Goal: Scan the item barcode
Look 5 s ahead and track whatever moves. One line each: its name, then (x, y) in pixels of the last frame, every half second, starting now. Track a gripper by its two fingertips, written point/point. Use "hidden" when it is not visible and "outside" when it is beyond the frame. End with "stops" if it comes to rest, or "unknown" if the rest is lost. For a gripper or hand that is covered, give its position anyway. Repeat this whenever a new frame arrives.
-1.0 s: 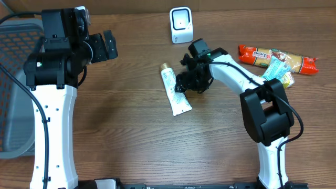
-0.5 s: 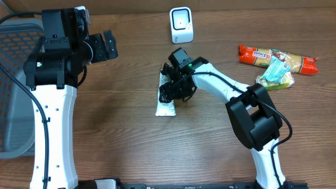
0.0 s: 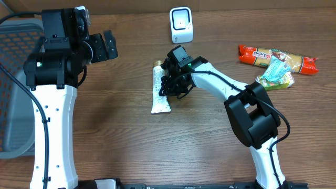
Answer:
white tube with gold cap: (160, 88) (174, 69) hidden hidden (197, 8) (195, 12) (196, 24) (202, 38) (232, 67) (271, 102) (274, 104)
robot's right gripper: (162, 95)/(162, 95) (177, 78)/(177, 78) (181, 68)/(181, 68) (215, 20)/(215, 20) (205, 12)/(205, 12) (202, 25)/(202, 25) (203, 22)/(203, 22) (192, 43)/(192, 43) (263, 81)/(263, 81) (265, 74)/(277, 97) (266, 69)/(294, 86)

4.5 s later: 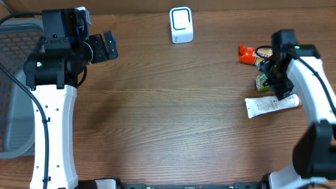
robot's left gripper: (82, 48)/(113, 42) (82, 48)/(113, 42) (82, 48)/(113, 42) (82, 48)/(113, 42) (82, 48)/(113, 42) (82, 48)/(113, 42) (73, 42)/(105, 35) (89, 76)/(122, 82) (97, 105)/(127, 109) (97, 109)/(126, 113) (97, 109)/(126, 113)
robot's right gripper: (265, 72)/(279, 95) (267, 72)/(295, 89) (291, 72)/(326, 82) (262, 96)/(292, 95) (253, 106)/(281, 105) stops

